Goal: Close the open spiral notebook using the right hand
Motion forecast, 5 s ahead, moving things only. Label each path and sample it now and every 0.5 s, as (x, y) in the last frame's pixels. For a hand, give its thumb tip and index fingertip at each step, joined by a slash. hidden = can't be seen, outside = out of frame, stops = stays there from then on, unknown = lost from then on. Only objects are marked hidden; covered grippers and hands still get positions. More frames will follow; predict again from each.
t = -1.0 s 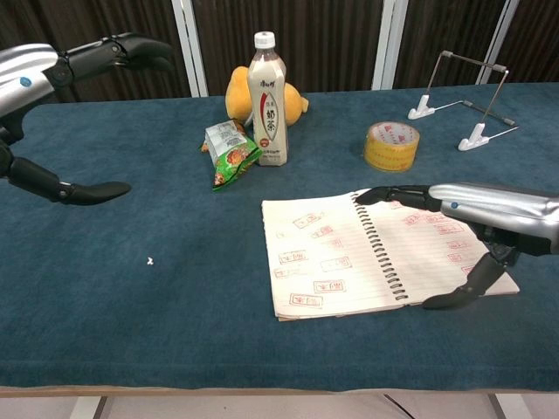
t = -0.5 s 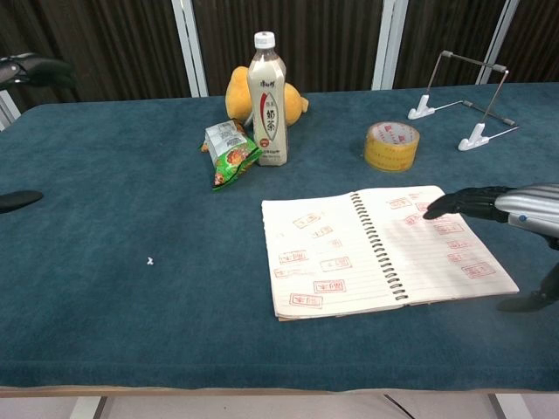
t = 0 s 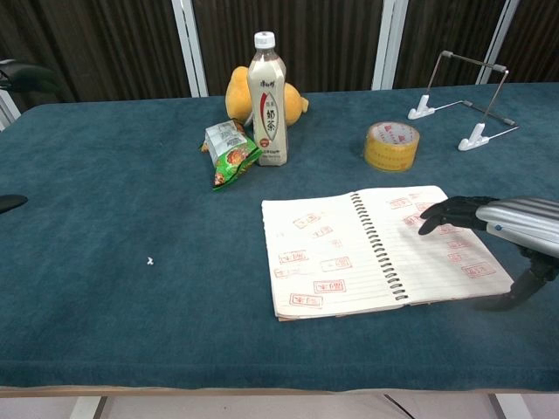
spiral notebook with tan cover: (383, 251) (379, 247) (368, 239) (366, 235) (392, 230) (395, 236) (377, 253) stops
left robot hand: (27, 199)/(59, 88) (32, 199)/(65, 93) (32, 196)/(65, 92) (25, 191)/(53, 80) (19, 191)/(48, 78) (23, 193)/(52, 81) (19, 195)/(48, 83) (2, 197)/(30, 85) (0, 201)/(25, 91) (0, 203)/(24, 93) outside
right robot hand: (476, 306)/(420, 233) (465, 291)/(424, 234) (455, 267)/(424, 227) (449, 232)/(443, 231) (474, 202)/(467, 204) (442, 237)/(413, 232) (398, 269)/(339, 257) (412, 225)/(342, 176) (421, 255)/(362, 215) (459, 233)/(405, 171) (538, 177)/(488, 80)

